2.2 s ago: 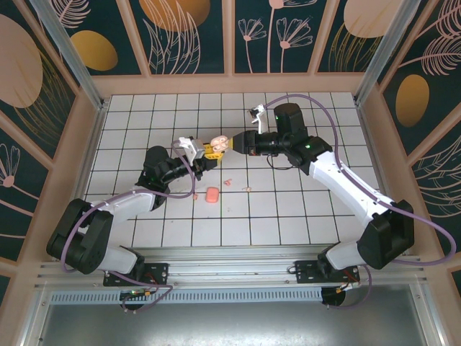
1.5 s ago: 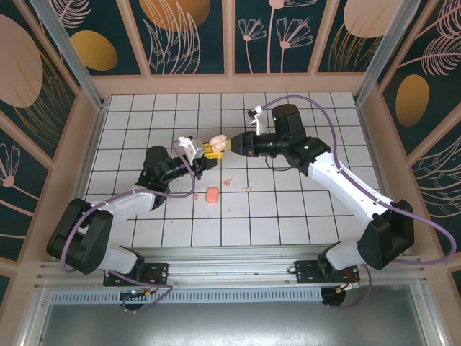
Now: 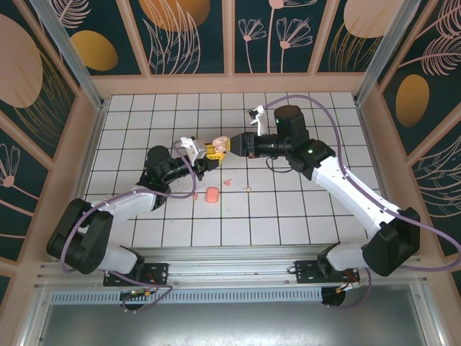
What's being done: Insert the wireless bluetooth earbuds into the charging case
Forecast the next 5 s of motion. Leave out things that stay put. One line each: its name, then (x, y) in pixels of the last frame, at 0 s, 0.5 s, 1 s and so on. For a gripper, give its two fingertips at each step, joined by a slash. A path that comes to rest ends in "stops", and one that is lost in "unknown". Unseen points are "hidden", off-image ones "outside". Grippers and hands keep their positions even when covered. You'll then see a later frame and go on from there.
open pale pink charging case: (221, 144) (221, 144) (221, 144) (221, 144) (221, 143) (222, 144) (223, 146) (220, 143) (212, 152) stops
pale pink earbud: (224, 145) (224, 146) (224, 146) (224, 145) (224, 145) (225, 146) (225, 147) (223, 144) (215, 153) stops
robot's left gripper: (222, 150)/(223, 153) (222, 150)/(223, 154) (222, 150)/(223, 154) (222, 150)/(223, 153) (222, 148)/(224, 152) (222, 150)/(224, 153) (223, 151)/(224, 155) (220, 149)/(222, 153) (211, 160)/(214, 162) stops
robot's right gripper: (226, 145)/(231, 145) (230, 144)/(233, 144) (231, 146)/(234, 146) (229, 148)/(232, 148) (228, 147)/(231, 147) (231, 144)/(237, 144) (230, 146)/(236, 146) (240, 149)/(247, 150) (248, 181)/(256, 184) (249, 191)/(257, 193) (247, 189)/(254, 190)

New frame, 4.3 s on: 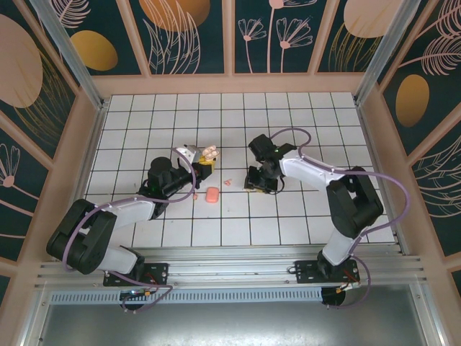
pale pink earbud: (247, 190) (248, 190) (248, 190) (249, 190) hidden hidden hidden (264, 205) stops
robot's right gripper: (249, 188)/(257, 190) (248, 190)/(255, 192) (247, 188)/(253, 189) (248, 189)/(253, 189) (253, 189)/(258, 188) (264, 201)/(268, 199) (264, 206)/(269, 202) (262, 195)/(270, 192) (265, 183)/(274, 187) (267, 196)/(275, 201) (264, 200)/(271, 205)

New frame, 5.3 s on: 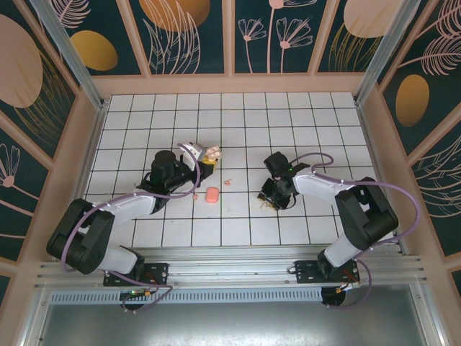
robot's left gripper: (212, 160)/(215, 162) (212, 160)/(215, 162) (212, 160)/(215, 162) (212, 160)/(215, 162) (212, 160)/(215, 162) (214, 159)/(217, 162) (219, 159)/(221, 162) (223, 158)/(225, 160) stops
robot's right gripper: (263, 200)/(269, 205) (259, 196)/(266, 200) (261, 197)/(268, 201) (258, 201)/(264, 204) (259, 202)/(264, 204) (259, 187)/(263, 190) (249, 158)/(253, 160) (229, 142)/(234, 142) (218, 145)/(223, 145) stops

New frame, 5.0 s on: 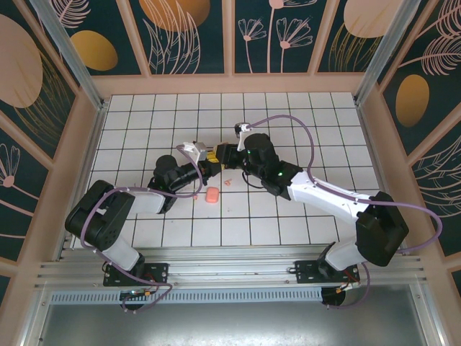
robot's left gripper: (223, 156)/(225, 158) (223, 155)/(225, 158) (223, 154)/(225, 156) (223, 152)/(225, 155) (223, 151)/(225, 154) (223, 152)/(226, 155) (224, 152)/(226, 154) (220, 150)/(222, 153) (215, 158)/(217, 161) stops
robot's right gripper: (218, 148)/(222, 148) (220, 149)/(225, 149) (220, 148)/(225, 147) (218, 144)/(222, 144) (217, 144)/(222, 143) (219, 145)/(224, 145) (222, 148)/(227, 147) (235, 152)/(239, 153) (253, 180)/(258, 182) (260, 198)/(265, 200) (260, 203)/(269, 206)

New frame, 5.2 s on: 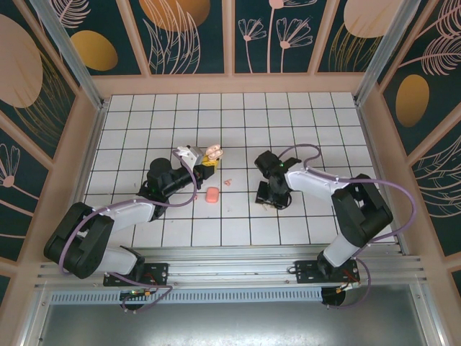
robot's left gripper: (214, 158)/(217, 161) (214, 159)/(217, 162) (214, 159)/(216, 162) (214, 160)/(216, 163) (214, 160)/(216, 163) (215, 157)/(218, 159) (219, 152)/(222, 155) stops
robot's right gripper: (261, 203)/(271, 206) (262, 203)/(272, 203) (262, 203)/(270, 203) (263, 204)/(269, 204) (264, 203)/(268, 204) (255, 159)/(259, 160) (234, 143)/(238, 143) (219, 142)/(222, 141) (215, 142)/(219, 142) (216, 143)/(220, 142) (219, 147)/(225, 145)

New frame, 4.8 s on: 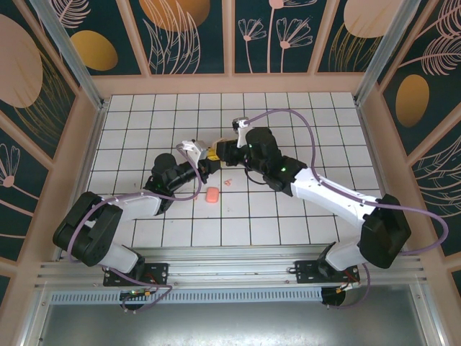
open pale pink charging case: (220, 146) (220, 146) (216, 147) (204, 147) (192, 146) stops
pale pink earbud: hidden hidden hidden (205, 147) (196, 146) stops
robot's left gripper: (221, 152)/(223, 155) (221, 152)/(223, 155) (220, 152)/(223, 155) (209, 151)/(212, 153) (193, 153)/(196, 154) stops
robot's right gripper: (218, 145)/(222, 144) (219, 147)/(225, 146) (222, 150)/(228, 148) (239, 158)/(246, 158) (238, 182)/(246, 183) (237, 189)/(245, 191) (241, 188)/(248, 189) (243, 187)/(250, 188) (236, 178)/(243, 179) (238, 182)/(244, 183) (239, 183)/(244, 184)

